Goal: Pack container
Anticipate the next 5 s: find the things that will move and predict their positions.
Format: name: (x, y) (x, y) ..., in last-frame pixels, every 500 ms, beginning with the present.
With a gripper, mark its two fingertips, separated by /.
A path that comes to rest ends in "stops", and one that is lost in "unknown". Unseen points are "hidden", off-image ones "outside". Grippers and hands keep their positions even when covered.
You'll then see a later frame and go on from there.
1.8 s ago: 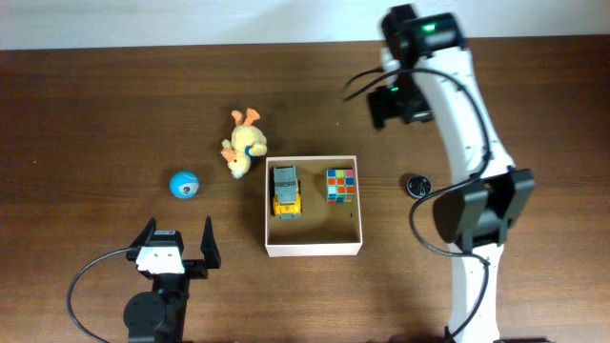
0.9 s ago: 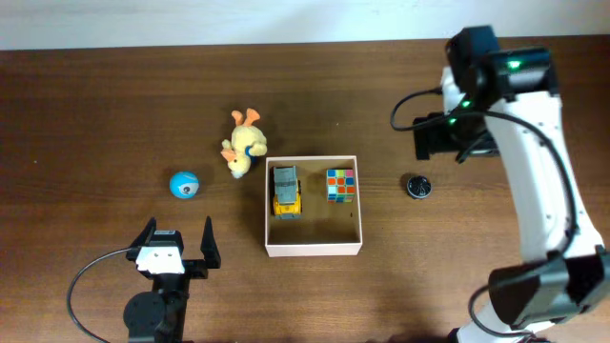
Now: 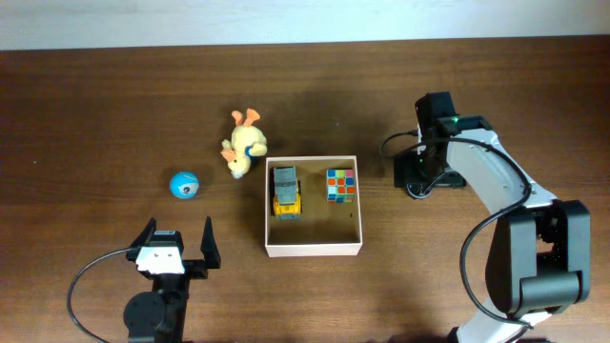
robot's right gripper: (401, 181)/(441, 182) (401, 177)/(438, 178) (402, 183)/(433, 184) (403, 192)/(432, 193) (404, 188)/(429, 189) (406, 188)/(427, 189) (407, 190)/(428, 191) (408, 177)/(429, 178) (410, 146)/(432, 146) (365, 143)/(388, 138) (320, 166)/(341, 156)

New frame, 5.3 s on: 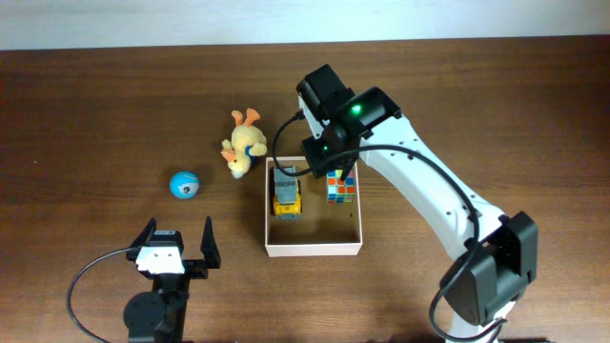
robot's left gripper: (156, 219)/(207, 218) (156, 219)/(207, 218) (156, 219)/(207, 218) (156, 219)/(207, 218) (156, 219)/(207, 218) (156, 219)/(207, 218) (156, 219)/(207, 218) (156, 219)/(207, 218) (156, 219)/(207, 218) (143, 215)/(194, 208) (138, 178)/(190, 168)
robot's right gripper: (312, 165)/(333, 155) (296, 181)/(315, 170) (295, 182)/(315, 172) (301, 176)/(321, 166) (303, 175)/(323, 165) (303, 176)/(322, 165) (301, 141)/(328, 128) (427, 75)/(471, 81) (460, 87)/(506, 102) stops

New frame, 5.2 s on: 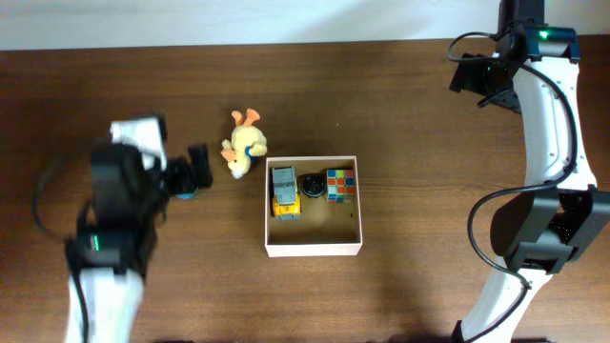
yellow plush duck: (244, 143) (244, 143) (244, 143) (244, 143) (244, 143) (244, 143) (244, 143) (244, 143) (244, 144) (246, 148) (244, 156)
robot's left gripper: (153, 152)/(204, 145) (167, 139)/(215, 132) (169, 131)/(215, 122) (172, 117)/(218, 108) (180, 92)/(224, 85) (172, 95)/(220, 93) (209, 115)/(252, 117) (217, 134)/(257, 135) (218, 127)/(258, 128) (235, 143)/(264, 145) (234, 151)/(260, 153)

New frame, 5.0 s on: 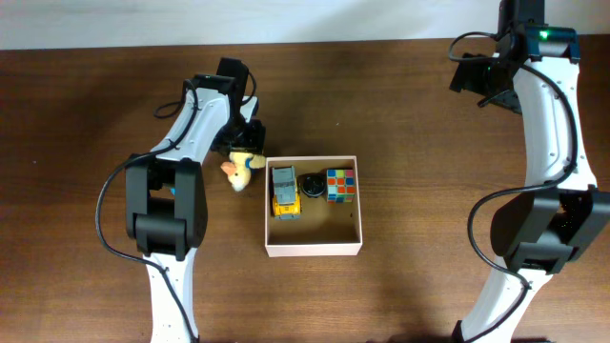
yellow plush duck: (245, 156) (237, 146) (258, 150) (290, 158) (318, 171) (317, 205) (311, 216) (321, 216) (328, 215) stops
robot's left gripper: (234, 150)/(261, 152) (223, 139)/(249, 142) (213, 127)/(242, 130) (263, 132)/(291, 138) (316, 148)/(342, 163) (310, 202)/(331, 219) (309, 195)/(328, 214) (319, 189)/(333, 215) (327, 186)/(340, 214) (321, 147)/(344, 178) (194, 110)/(240, 116)

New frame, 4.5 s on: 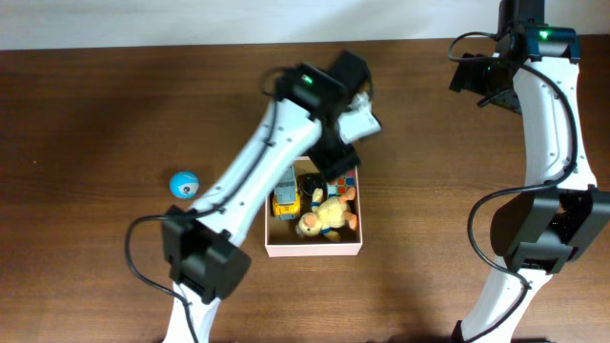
robot's left gripper: (317, 141)/(341, 172) (188, 111)/(235, 116) (169, 163)/(214, 164) (169, 160)/(212, 162) (115, 164)/(173, 160) (153, 190)/(201, 184) (160, 186)/(205, 180) (172, 193)/(215, 191) (170, 187)/(213, 187) (164, 182)/(205, 180) (176, 186)/(210, 185)

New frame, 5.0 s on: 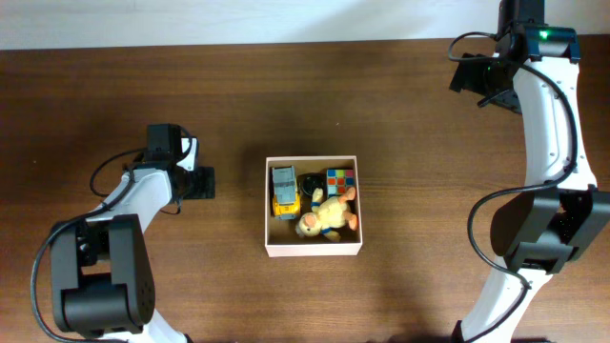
robot's left gripper: (176, 186)/(210, 185) (177, 184)/(210, 183) (181, 186)/(205, 185) (179, 180)/(202, 179) (180, 160)/(204, 161) (229, 154)/(252, 164) (267, 184)/(288, 200) (277, 201)/(297, 216) (277, 213)/(301, 230) (279, 208)/(305, 227) (289, 150)/(319, 174)

